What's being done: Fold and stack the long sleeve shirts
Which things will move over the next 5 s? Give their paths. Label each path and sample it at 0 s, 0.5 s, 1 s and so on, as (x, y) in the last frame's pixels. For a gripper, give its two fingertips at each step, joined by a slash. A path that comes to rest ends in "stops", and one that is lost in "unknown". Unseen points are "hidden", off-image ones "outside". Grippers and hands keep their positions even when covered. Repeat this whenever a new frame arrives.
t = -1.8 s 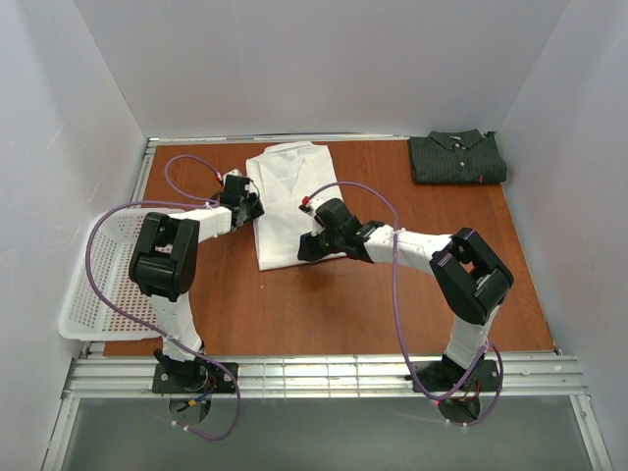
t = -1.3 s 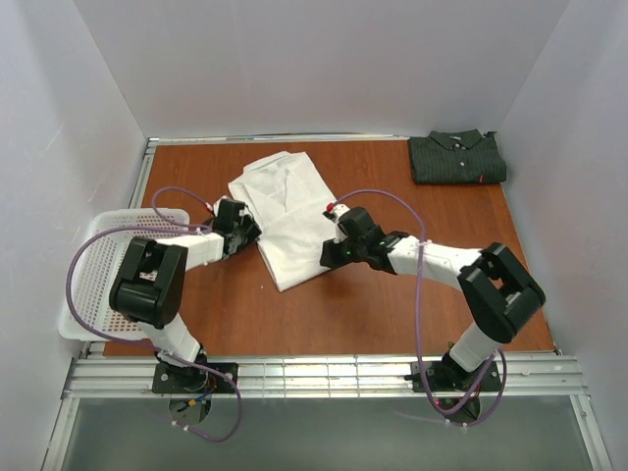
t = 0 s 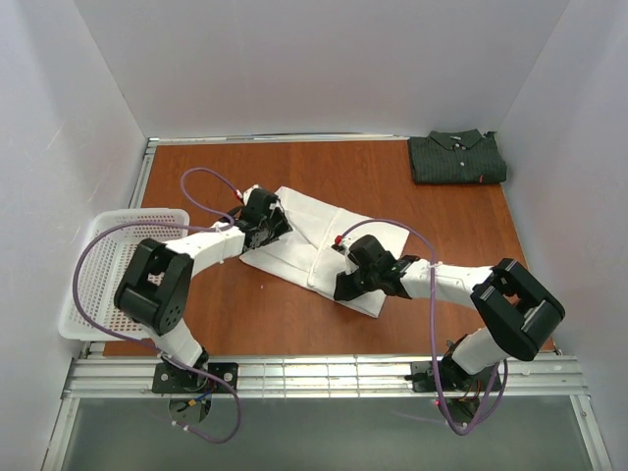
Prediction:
white long sleeve shirt: (325, 251) (318, 256) (311, 260) (305, 264) (305, 264) (305, 264) (297, 261) (294, 261) (297, 266) (303, 270) (320, 264)
left gripper: (286, 235)/(292, 230) (279, 240)/(286, 235) (272, 246)/(281, 239) (287, 259)/(296, 248) (366, 294)/(377, 272) (372, 301)/(381, 285) (358, 299)/(365, 287) (348, 299)/(353, 289) (358, 305)/(364, 298) (364, 309)/(371, 304) (316, 291)/(321, 286)
right gripper: (334, 296)/(339, 301) (347, 276)/(350, 282) (360, 256)/(362, 262) (377, 238)/(380, 245) (404, 231)/(416, 238) (415, 233)/(427, 241) (405, 246)/(419, 254) (388, 254)/(397, 271) (379, 254)/(384, 277) (377, 252)/(381, 273) (381, 246)/(386, 259)

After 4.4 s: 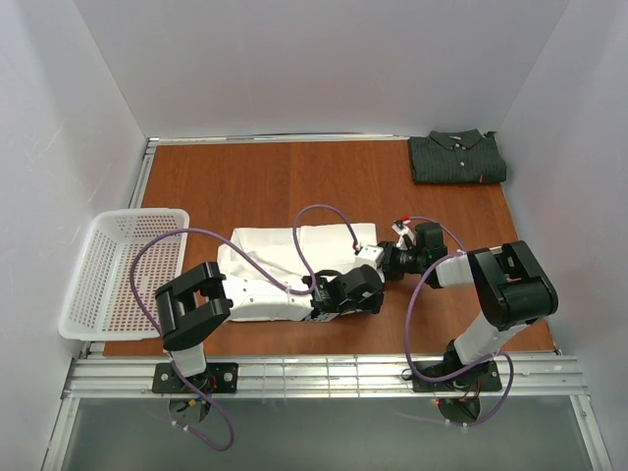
white long sleeve shirt: (299, 271) (316, 265) (333, 260) (343, 258) (345, 254) (329, 261) (322, 263) (318, 264) stops
left gripper: (374, 313)/(381, 308) (325, 295)/(331, 289) (277, 276)/(282, 271) (264, 271)/(268, 265) (269, 278)/(273, 273) (272, 282)/(276, 277) (275, 285)/(279, 280) (276, 287)/(280, 282) (275, 288)/(279, 283) (275, 288)/(279, 283) (277, 258)/(282, 252)
right gripper: (376, 253)/(381, 276) (380, 247)/(385, 262) (385, 242)/(389, 248) (392, 237)/(396, 242) (385, 229)/(391, 234) (333, 237)/(339, 243) (300, 256)/(306, 261) (283, 267)/(289, 271) (279, 272)/(285, 276) (279, 275)/(285, 279) (297, 285)/(303, 290)

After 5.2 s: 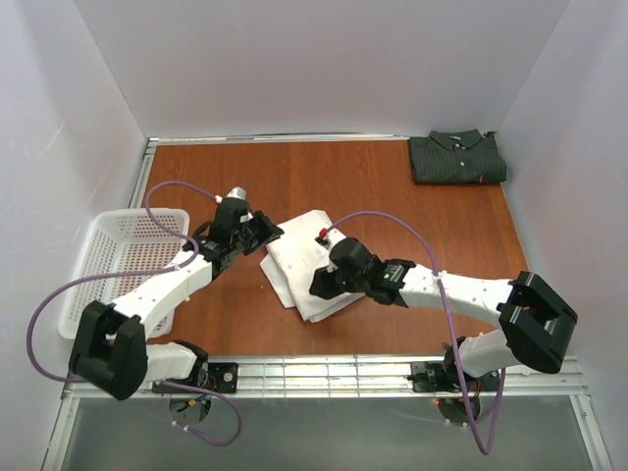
left gripper: (279, 237)/(285, 232) (274, 230)/(281, 224) (265, 271)/(269, 265) (266, 274)/(270, 268) (272, 273)/(276, 268) (275, 272)/(278, 267) (276, 255)/(281, 250) (284, 236)/(289, 231) (291, 238)/(295, 233) (296, 232)/(302, 227) (297, 257)/(302, 252)
right gripper: (309, 290)/(316, 296) (291, 294)/(297, 299) (294, 315)/(301, 321) (293, 322)/(300, 327) (295, 326)/(302, 331) (294, 328)/(301, 333) (300, 315)/(307, 320) (312, 305)/(317, 309) (311, 310)/(316, 314) (326, 282)/(330, 287) (343, 293)/(347, 298)

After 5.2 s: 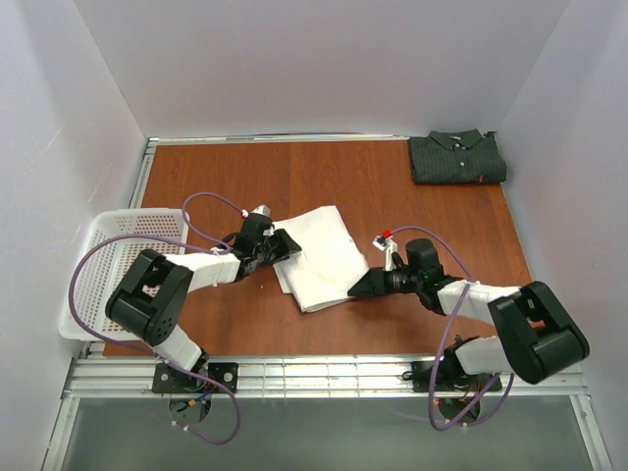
left gripper: (297, 253)/(302, 248) (312, 294)/(319, 289) (303, 271)/(309, 265) (295, 247)/(300, 241) (289, 235)/(293, 229) (278, 231)/(285, 224) (285, 247)/(295, 241) (290, 247)/(297, 241) (290, 251)/(296, 245) (289, 260)/(294, 254) (287, 269)/(292, 263)
right gripper: (347, 291)/(351, 296) (349, 276)/(353, 281) (336, 243)/(340, 248) (322, 210)/(326, 215) (315, 205)/(320, 210) (343, 208)/(348, 214) (360, 239)/(365, 245) (346, 287)/(351, 292) (343, 296)/(348, 301) (352, 277)/(356, 282) (361, 259)/(365, 264)

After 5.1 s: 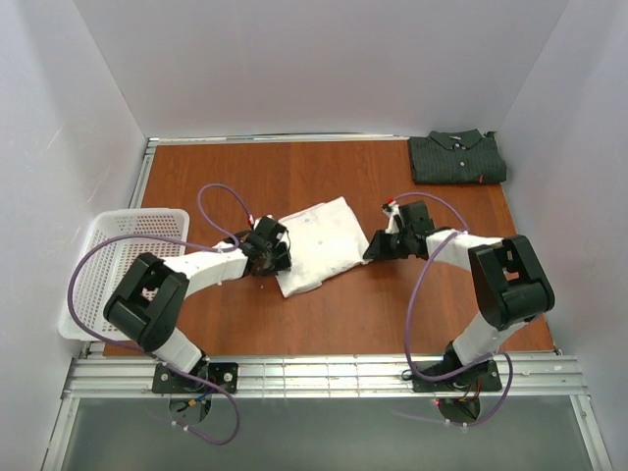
white long sleeve shirt: (318, 245) (314, 247) (313, 248) (313, 248) (310, 246) (312, 251) (314, 258) (319, 265) (361, 249) (426, 220) (416, 222)
left gripper: (286, 271)/(291, 265) (319, 278)/(330, 259) (335, 280)/(351, 261) (339, 280)/(359, 269) (335, 278)/(349, 271) (333, 276)/(343, 265) (341, 290)/(350, 282) (345, 287)/(356, 272) (319, 268)/(326, 246) (276, 247)/(274, 220) (272, 244)/(268, 217)
right gripper: (363, 255)/(367, 260) (376, 247)/(387, 254) (387, 251)/(401, 258) (398, 261)/(411, 270) (390, 256)/(404, 268) (371, 249)/(381, 272) (344, 252)/(360, 265) (346, 254)/(357, 262) (380, 229)/(386, 234) (422, 186)/(429, 189) (383, 215)/(390, 219)

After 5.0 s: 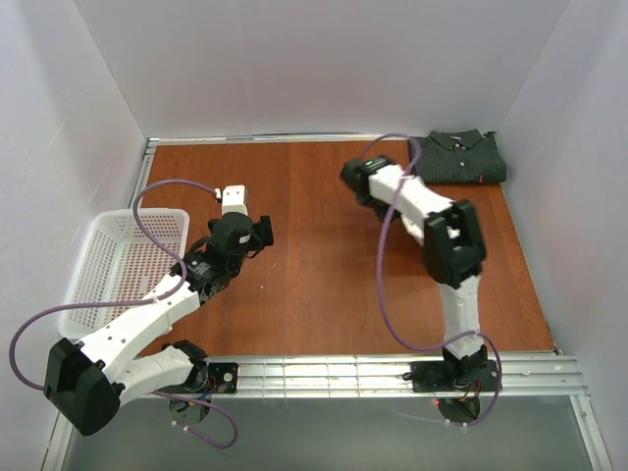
white long sleeve shirt: (416, 222) (404, 242) (402, 242) (400, 243) (392, 248) (376, 256) (376, 256) (370, 256) (348, 256) (326, 256) (326, 256)
left gripper: (272, 244)/(268, 217) (269, 241)/(263, 215) (260, 241)/(253, 215) (264, 244)/(258, 218) (279, 244)/(274, 218) (303, 236)/(298, 211) (335, 250)/(333, 226) (323, 254)/(322, 234) (293, 244)/(291, 221) (264, 235)/(261, 208) (265, 236)/(262, 210)
right gripper: (383, 215)/(390, 219) (348, 257)/(355, 259) (316, 261)/(328, 257) (334, 254)/(343, 256) (347, 259)/(353, 266) (333, 261)/(339, 269) (399, 221)/(409, 230) (408, 217)/(417, 224) (432, 198)/(438, 213) (456, 179)/(459, 203) (455, 176)/(460, 200)

